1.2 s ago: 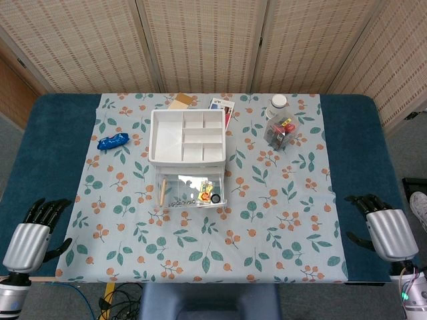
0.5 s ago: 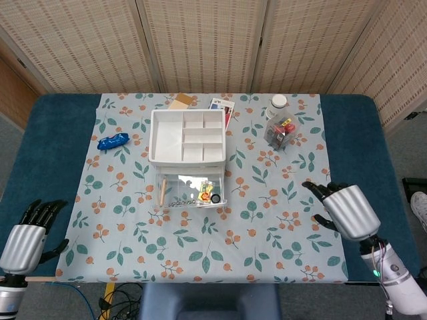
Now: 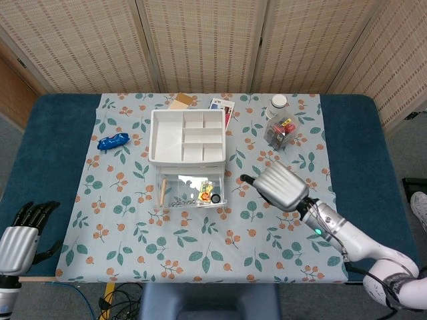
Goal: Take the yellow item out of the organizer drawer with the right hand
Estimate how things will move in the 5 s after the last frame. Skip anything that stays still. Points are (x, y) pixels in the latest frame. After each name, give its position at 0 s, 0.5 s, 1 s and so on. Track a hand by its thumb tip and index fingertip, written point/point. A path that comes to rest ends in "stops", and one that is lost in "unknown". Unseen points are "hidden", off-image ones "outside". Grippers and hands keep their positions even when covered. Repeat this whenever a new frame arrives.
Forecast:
small yellow packet: (206, 191) (206, 191) (206, 191) (203, 191) (197, 191) (191, 191) (191, 190) (184, 191) stops
left robot hand: (61, 242)/(59, 203) (59, 242)/(59, 204) (59, 242)/(57, 204) (58, 242)/(56, 204) (56, 242)/(55, 204) (54, 242)/(53, 204) (55, 242)/(53, 204) (51, 242)/(49, 204) stops
right robot hand: (259, 194)/(241, 178) (214, 192)/(202, 181) (214, 194)/(206, 185) (211, 195)/(203, 187) (203, 195)/(194, 187) (196, 194)/(185, 187) (202, 195)/(193, 188) (193, 192)/(184, 184) (184, 189)/(170, 177) (175, 189)/(156, 174) (175, 189)/(155, 174)

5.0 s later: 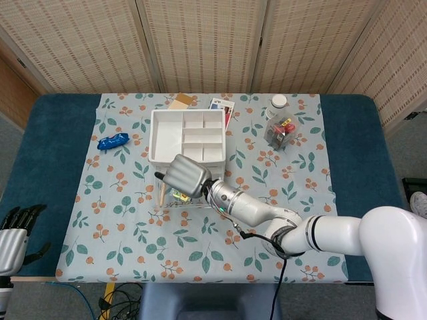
small yellow packet: (181, 193) (181, 193) (181, 193) (181, 193) hidden hidden hidden hidden hidden (258, 205) (262, 222)
left robot hand: (49, 243)/(46, 206) (48, 244)/(44, 206) (46, 244)/(42, 207) (46, 244)/(42, 207) (45, 245)/(41, 207) (45, 245)/(41, 207) (47, 244)/(43, 206) (49, 243)/(45, 205) (57, 239)/(57, 200) (67, 237)/(66, 201) (63, 241)/(62, 203)
right robot hand: (175, 189)/(155, 174) (176, 193)/(161, 183) (178, 194)/(165, 186) (178, 194)/(166, 187) (176, 194)/(165, 187) (175, 193)/(164, 187) (176, 191)/(165, 183) (177, 187)/(166, 177) (228, 187)/(217, 174) (259, 207)/(248, 195) (257, 215)/(238, 197)

